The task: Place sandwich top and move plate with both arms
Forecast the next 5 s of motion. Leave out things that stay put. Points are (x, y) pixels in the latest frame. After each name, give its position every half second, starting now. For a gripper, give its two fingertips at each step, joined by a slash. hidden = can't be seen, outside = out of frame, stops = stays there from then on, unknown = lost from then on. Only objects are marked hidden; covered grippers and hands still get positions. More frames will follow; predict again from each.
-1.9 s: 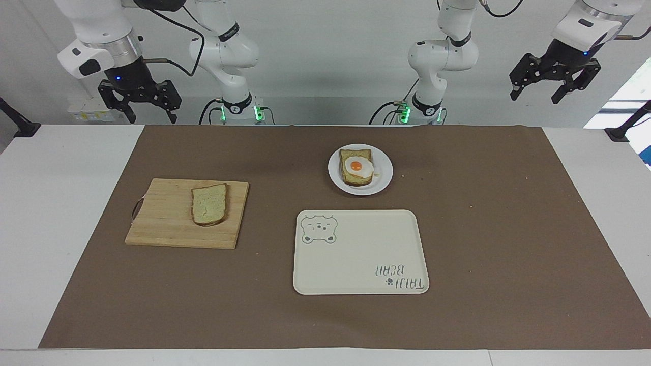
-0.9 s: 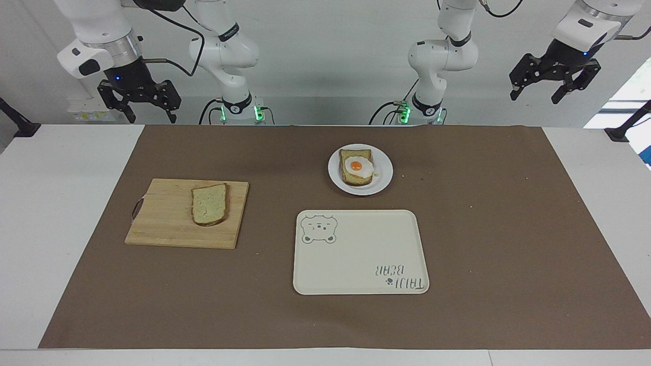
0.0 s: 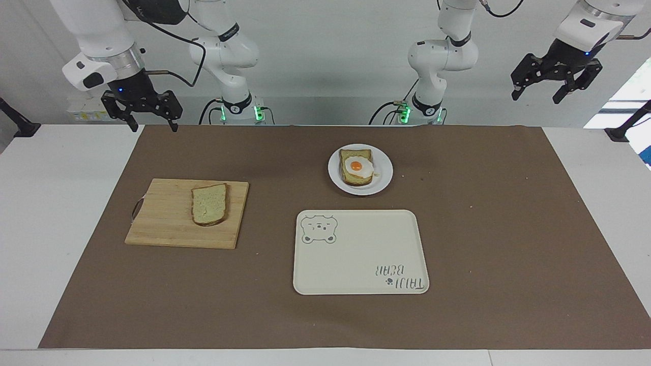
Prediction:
robot's right gripper: (137, 130)/(175, 130) (144, 140)/(180, 139) (152, 165)/(186, 164) (153, 185)/(187, 185) (158, 203)/(190, 203) (174, 213)/(203, 207) (177, 211)/(204, 204) (190, 210)/(202, 206) (194, 209)/(199, 208) (193, 208)/(195, 208) (202, 188)/(204, 187)

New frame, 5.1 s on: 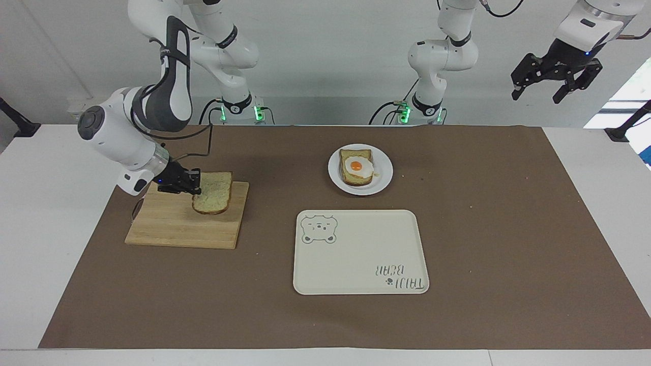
plain bread slice: (213, 192) (255, 180) (300, 172) (338, 166) (355, 157) stops
robot's right gripper: (206, 186)/(208, 185) (239, 181)/(242, 180) (285, 175)/(288, 174) (321, 168)/(324, 167) (340, 156)/(343, 155) (346, 156)/(348, 155) (346, 159)/(348, 159) (346, 159)/(348, 159) (341, 161)/(354, 157) (330, 165)/(355, 158) (300, 166)/(328, 160)

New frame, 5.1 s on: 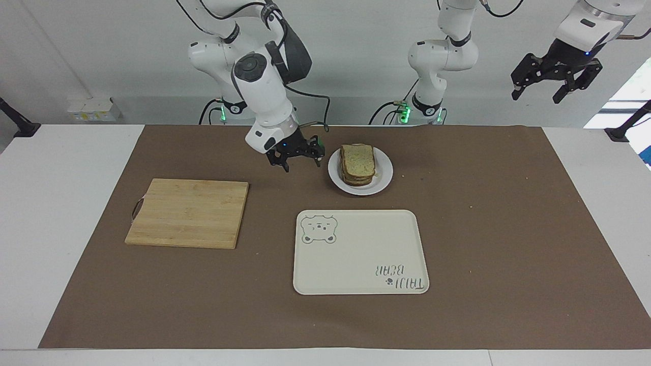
robot's right gripper: (291, 169)/(319, 164) (249, 174)/(280, 172) (206, 162)/(241, 164) (168, 142)/(202, 148) (138, 131)/(174, 135) (143, 129)/(180, 132) (139, 115)/(177, 116) stops

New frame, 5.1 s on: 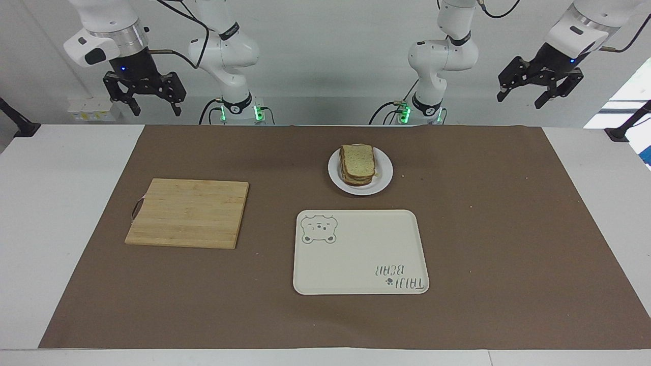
white round plate: (360, 170) (360, 170) (360, 170) (360, 170) (360, 170) (360, 170) (360, 170) (360, 170) (362, 169) (364, 169) (372, 180)
bread slice with fried egg: (357, 167) (357, 167) (357, 167) (357, 167) (357, 167) (357, 167) (357, 167) (357, 167) (358, 166) (360, 166) (367, 175)
robot's left gripper: (501, 99)/(536, 105) (434, 132)/(460, 143) (405, 147)/(424, 161) (395, 151)/(411, 166) (388, 160)/(398, 173) (385, 162)/(392, 173) (385, 161)/(390, 170) (380, 160)/(384, 168) (382, 164)/(382, 165) (388, 167)/(389, 167) (399, 180)/(399, 181)

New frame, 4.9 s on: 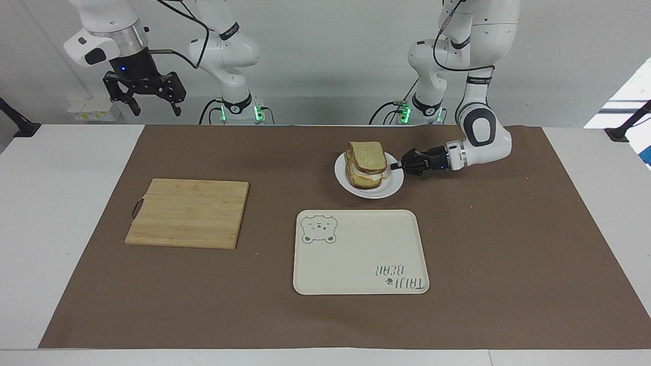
plain bread slice: (368, 157) (379, 191) (373, 205) (369, 228) (365, 235) stops
white round plate: (369, 174) (382, 212) (376, 227) (373, 251) (369, 259) stops
bread slice with fried egg: (364, 170) (375, 206) (369, 222) (366, 246) (363, 253) stops
robot's left gripper: (397, 177)/(397, 178) (410, 202)/(410, 202) (396, 223)/(397, 224) (399, 245)/(400, 245) (394, 244)/(395, 245) (392, 242)/(396, 245) (411, 238)/(418, 241) (467, 216)/(478, 220) (506, 158)/(524, 161) (511, 116)/(543, 121) (502, 110)/(539, 116)

